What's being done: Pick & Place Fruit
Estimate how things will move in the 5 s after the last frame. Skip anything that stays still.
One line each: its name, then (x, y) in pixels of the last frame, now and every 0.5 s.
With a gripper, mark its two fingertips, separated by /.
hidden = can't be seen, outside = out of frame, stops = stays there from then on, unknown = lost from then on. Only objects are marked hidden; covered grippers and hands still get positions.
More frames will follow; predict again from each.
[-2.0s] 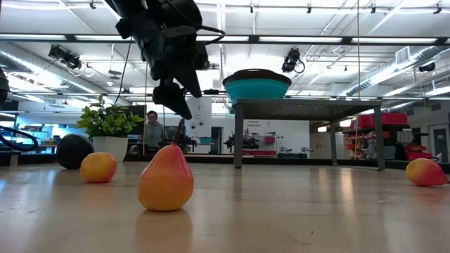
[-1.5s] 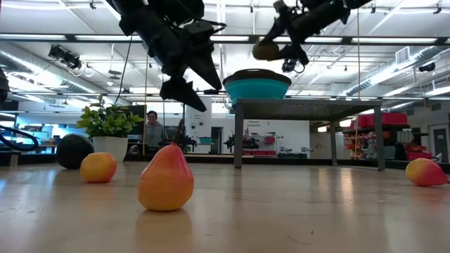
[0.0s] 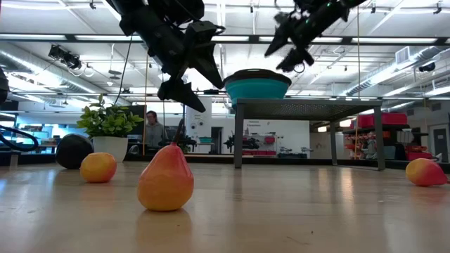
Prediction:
dark avocado: (75, 151) (75, 151) (56, 151) (37, 150) (69, 144) (203, 65) (238, 34) (244, 20) (260, 15) hidden (271, 51)
robot's left gripper: (205, 111)/(222, 88) (115, 121)/(127, 114) (75, 149)/(84, 153) (52, 159)/(55, 163) (67, 155)/(68, 155) (223, 91)/(234, 61) (252, 32)/(252, 1) (252, 30)/(252, 1) (251, 34)/(251, 4) (227, 94)/(238, 56) (200, 123)/(221, 95)
robot's right gripper: (265, 54)/(276, 67) outside/(278, 19) outside/(280, 8) outside/(281, 5) outside/(282, 7) outside/(305, 18) outside/(266, 5) (240, 3)/(250, 21) (240, 6)/(246, 22) outside (259, 13)/(263, 32)

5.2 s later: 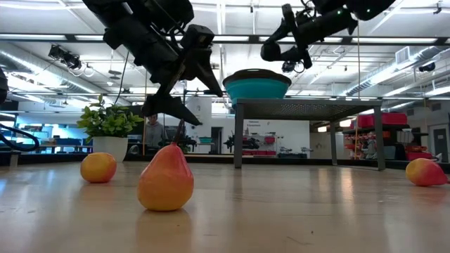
dark avocado: (271, 51) (276, 67) hidden hidden hidden hidden hidden hidden hidden hidden hidden
yellow-red peach: (98, 167) (98, 167) (98, 167) (98, 167) (102, 167) (110, 167) (115, 167) hidden hidden (268, 43) (255, 46)
robot's left gripper: (200, 124)/(222, 96) (200, 124)/(223, 96) (200, 124)/(223, 96) (145, 129)/(128, 108) (125, 160)/(69, 168) (125, 178)/(87, 185) (135, 159)/(118, 156) (197, 65)/(194, 49) outside (271, 52)/(273, 42) (261, 48)/(262, 37)
robot's right gripper: (264, 42)/(271, 57) (269, 62)/(280, 74) (269, 63)/(283, 78) outside/(285, 27) outside outside outside outside outside outside outside

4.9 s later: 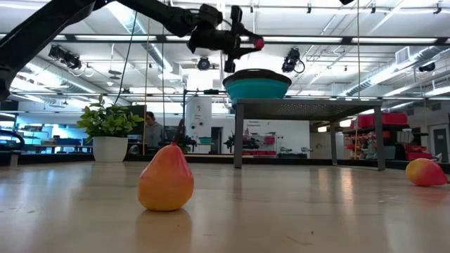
yellow-red peach: (259, 43) (240, 60) hidden hidden hidden hidden hidden hidden hidden hidden hidden
robot's left gripper: (261, 48)/(262, 38) (243, 64)/(246, 61) (254, 76)/(249, 81) (251, 80)/(246, 86) (257, 75)/(248, 88) (260, 71)/(250, 86) (257, 67)/(249, 82) (248, 7)/(252, 20) outside outside outside
robot's right gripper: outside outside outside outside outside outside outside outside outside outside/(435, 176) outside/(428, 189)

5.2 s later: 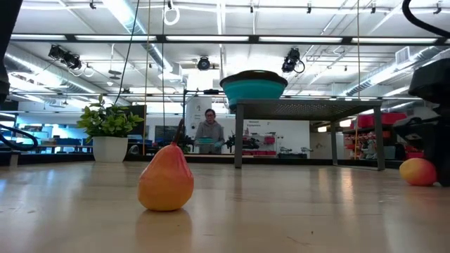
red-yellow pear: (419, 172) (375, 169) (361, 170) (361, 170) (361, 170) (349, 151) (329, 119) (294, 73) (260, 47) (261, 69) hidden
robot's left gripper: outside outside outside (181, 6)/outside (186, 9)/outside (192, 7)/outside (193, 9)/outside (185, 12)/(201, 2) (198, 9)/outside (200, 8)/outside (205, 6)/outside
robot's right gripper: (446, 196)/(430, 193) (378, 125)/(375, 126) (369, 95)/(368, 96) (391, 91)/(373, 101) (378, 149)/(351, 151) (366, 162)/(347, 161) (360, 160)/(349, 159) (281, 18)/(280, 22) (259, 51)/(262, 53) (259, 69)/(261, 71) (256, 67)/(261, 72)

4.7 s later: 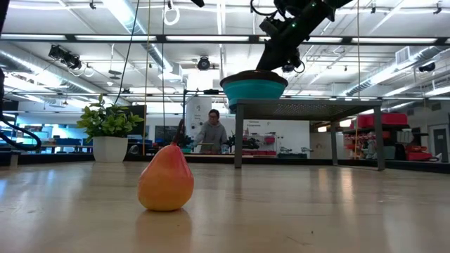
red-yellow pear: (166, 179) (166, 179) (166, 179) (166, 179) (166, 179) (166, 179) (176, 165) (227, 91) (285, 10) (273, 26) (240, 65)
robot's left gripper: (203, 7)/outside (205, 6)/outside (206, 6)/outside (183, 10)/outside (165, 113)/(224, 92) (181, 150)/(245, 144) (165, 191)/(218, 200) (170, 197)/(197, 202) (286, 35)/(309, 20) (279, 28)/(288, 21) (242, 70)/(249, 67)
robot's right gripper: (257, 69)/(260, 72) (253, 64)/(260, 70) (259, 36)/(266, 45) (341, 3)/(335, 22) outside/(367, 12) outside/(368, 12) outside/(366, 13) outside/(359, 13) outside/(364, 7) outside/(380, 5) outside/(351, 3)

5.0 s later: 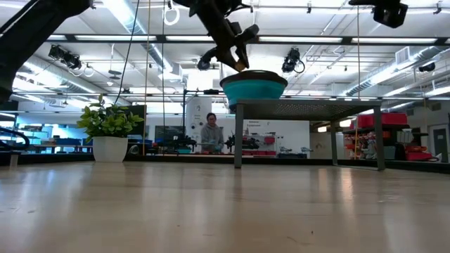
robot's left gripper: (242, 70)/(249, 67) (242, 72)/(253, 67) (249, 42)/(260, 32) (244, 24)/(259, 14) (204, 21)/(222, 14) (196, 14)/(211, 8) (193, 6)/outside (192, 3)/outside outside outside outside
robot's right gripper: outside/(351, 3) outside/(336, 16) outside/(363, 8) outside/(428, 57) outside outside outside outside outside outside outside

